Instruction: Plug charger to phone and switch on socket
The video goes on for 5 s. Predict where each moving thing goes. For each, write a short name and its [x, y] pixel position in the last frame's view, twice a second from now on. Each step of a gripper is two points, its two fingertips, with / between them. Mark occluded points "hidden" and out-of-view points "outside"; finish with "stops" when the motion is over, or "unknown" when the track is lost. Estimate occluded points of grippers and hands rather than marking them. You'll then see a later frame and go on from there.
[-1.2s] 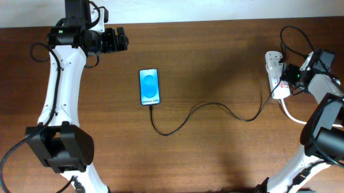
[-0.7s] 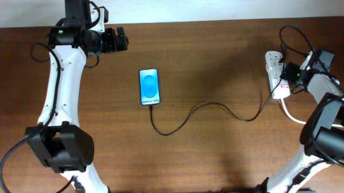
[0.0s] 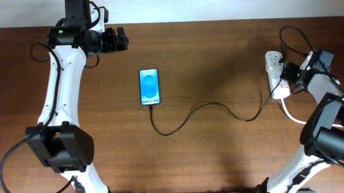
robot's left gripper: [102, 46]/[127, 41] [102, 46]/[127, 41] [102, 46]/[127, 41] [102, 46]/[127, 41] [102, 46]/[127, 41] [102, 46]/[127, 41] [102, 46]/[127, 41] [102, 46]/[127, 41] [102, 46]/[126, 41] [81, 34]/[111, 33] [80, 113]/[111, 111]
robot's right gripper: [283, 72]/[301, 81] [282, 73]/[299, 82] [289, 75]/[311, 86] [326, 52]/outside [317, 91]/outside [263, 96]/[297, 94] [249, 113]/[280, 112] [241, 117]/[270, 114] stops

